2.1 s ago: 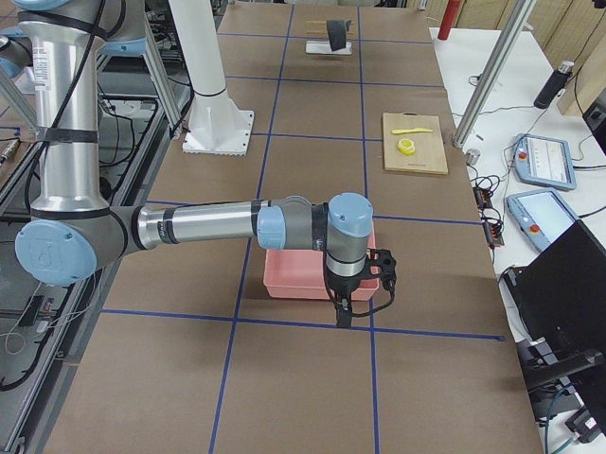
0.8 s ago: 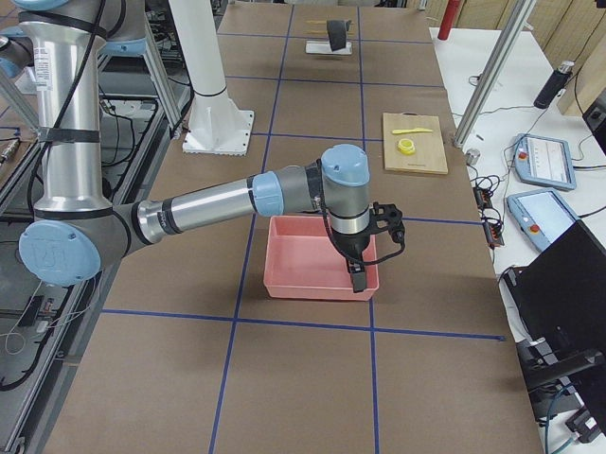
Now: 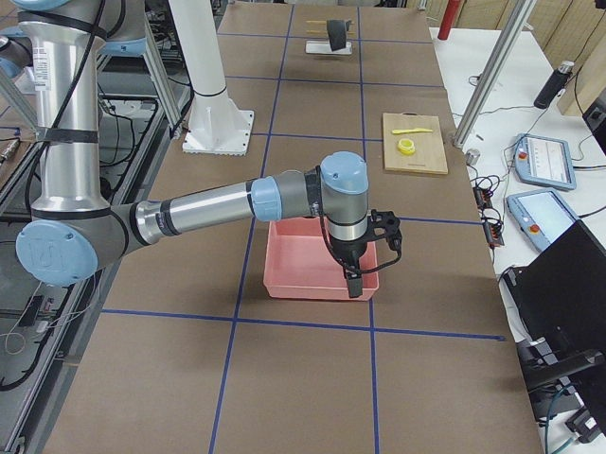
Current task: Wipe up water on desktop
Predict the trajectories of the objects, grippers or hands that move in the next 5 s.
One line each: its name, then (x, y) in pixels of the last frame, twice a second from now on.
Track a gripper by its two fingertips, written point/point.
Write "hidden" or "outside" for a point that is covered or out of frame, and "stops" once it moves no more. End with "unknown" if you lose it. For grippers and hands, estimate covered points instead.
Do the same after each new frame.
dark grey cloth: (337, 34) (337, 34) (337, 34) (337, 34) (337, 34) (337, 34) (342, 31) (351, 27) (355, 42) (358, 61) (360, 73)
robot's left gripper: outside outside/(350, 3) (346, 13)/(346, 19) (346, 20)/(346, 25) (348, 24)/(348, 25) (348, 24)/(348, 24) (350, 20)/(350, 20) (358, 12)/(358, 12) (365, 20)/(365, 20) (365, 46)/(365, 46) (367, 61)/(368, 61)
robot's right gripper: (348, 265)/(354, 296) (345, 267)/(351, 298) (344, 268)/(350, 299) (344, 268)/(350, 299) (344, 268)/(350, 299) (344, 268)/(350, 299) (343, 268)/(349, 299) (345, 264)/(351, 295) (348, 242)/(358, 272) (356, 213)/(365, 240) (365, 169)/(375, 191)

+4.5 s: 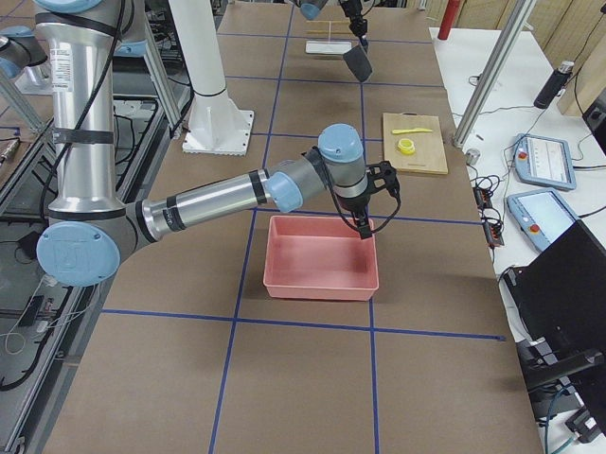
dark grey cloth: (358, 62) (360, 74) (362, 86) (360, 93) (354, 95) (347, 96) (340, 96) (334, 96) (330, 96) stops
robot's left gripper: (365, 47)/(366, 47) (368, 63)/(368, 63) (369, 74)/(369, 73) (370, 73)/(370, 73) (363, 76)/(364, 76) (347, 79)/(347, 78) (338, 78)/(339, 78) (334, 76)/(334, 76) (328, 77)/(328, 77) stops
robot's right gripper: (356, 209)/(366, 236) (365, 166)/(375, 186) (363, 139)/(372, 159) (347, 118)/(356, 135) (331, 111)/(340, 125) (329, 110)/(338, 124) (330, 111)/(338, 124) (332, 112)/(338, 123) (332, 111)/(339, 121) (335, 112)/(338, 118) (337, 115)/(337, 115)

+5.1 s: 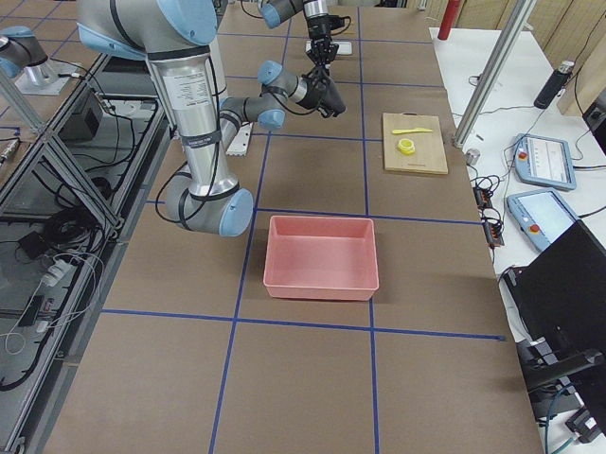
dark grey cloth: (329, 96) (330, 100) (331, 105) (332, 110) (329, 115) (330, 120) (330, 138) (332, 159) (336, 184) (336, 178) (332, 156)
robot's left gripper: (328, 78)/(328, 78) (330, 77)/(330, 77) (340, 70)/(343, 69) (348, 54)/(356, 57) (361, 39)/(360, 50) outside/(364, 15) outside outside stops
robot's right gripper: (337, 115)/(337, 115) (338, 115)/(338, 116) (338, 114)/(338, 115) (338, 115)/(338, 115) (338, 117)/(338, 117) (339, 122)/(339, 122) (342, 136)/(342, 136) (335, 163)/(335, 163) (339, 194)/(339, 194) (346, 185)/(346, 185) (336, 155)/(336, 155)

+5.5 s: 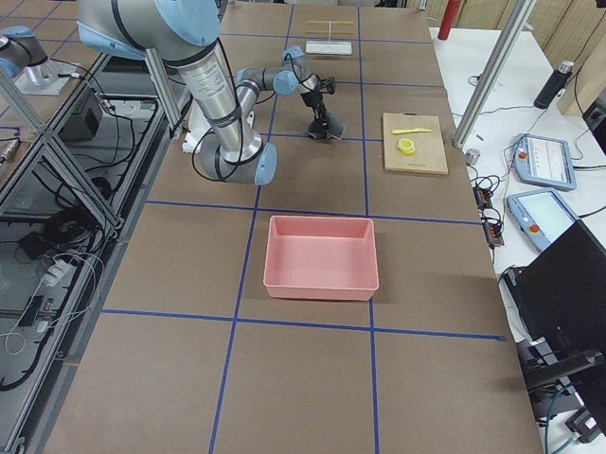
dark grey cloth: (326, 128) (333, 155) (341, 182) (338, 174) (332, 157) (332, 145) (337, 135) (342, 126) (343, 149) (341, 196) (339, 243)
robot's right gripper: (328, 130)/(328, 130) (332, 151)/(332, 151) (340, 187)/(340, 187) (335, 211)/(335, 211) (334, 172)/(334, 172) (329, 131)/(329, 131) (333, 112)/(333, 113) (340, 113)/(340, 114) (347, 147)/(347, 148) (333, 202)/(334, 203) (330, 248)/(334, 258)

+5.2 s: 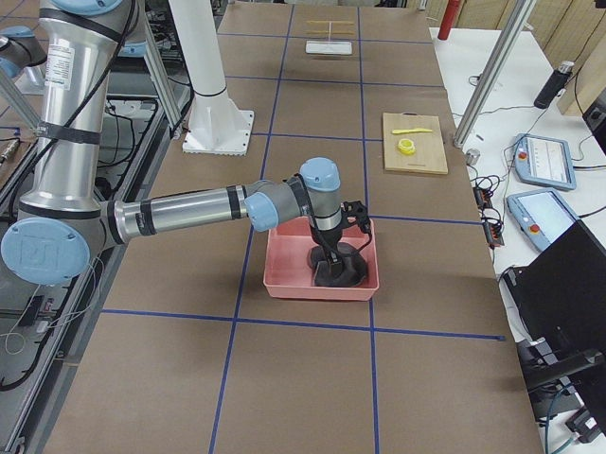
robot's right gripper: (328, 255)/(334, 274) (321, 253)/(325, 283) (306, 287)/(303, 321) (302, 303)/(301, 336) (299, 304)/(298, 338) (300, 303)/(300, 336) (301, 302)/(300, 336) (301, 302)/(300, 335) (303, 298)/(303, 332) stops

